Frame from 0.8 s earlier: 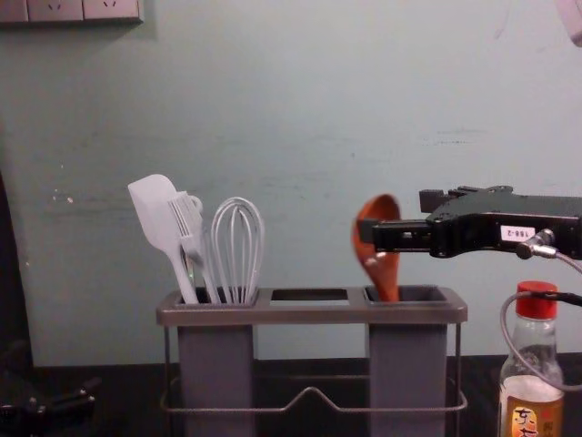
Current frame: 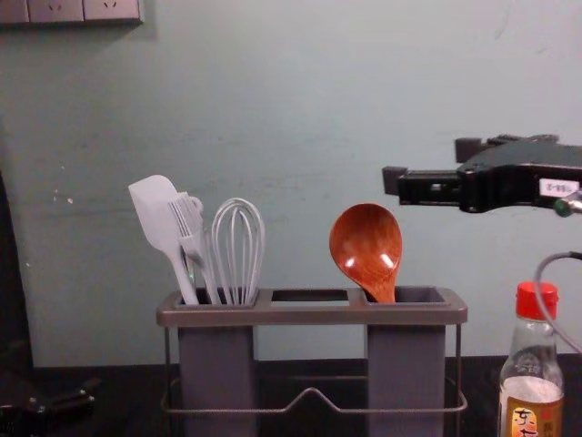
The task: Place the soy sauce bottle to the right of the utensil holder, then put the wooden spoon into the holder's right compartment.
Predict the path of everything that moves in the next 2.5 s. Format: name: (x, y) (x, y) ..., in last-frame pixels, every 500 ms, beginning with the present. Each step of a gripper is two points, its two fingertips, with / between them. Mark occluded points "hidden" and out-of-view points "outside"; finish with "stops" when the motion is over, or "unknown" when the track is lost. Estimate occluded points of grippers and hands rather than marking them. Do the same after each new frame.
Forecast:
robot's right gripper: (391, 181)/(460, 150) (486, 223)/(571, 186) (547, 341)/outside (539, 411)/outside (533, 422)/outside (534, 421)/outside

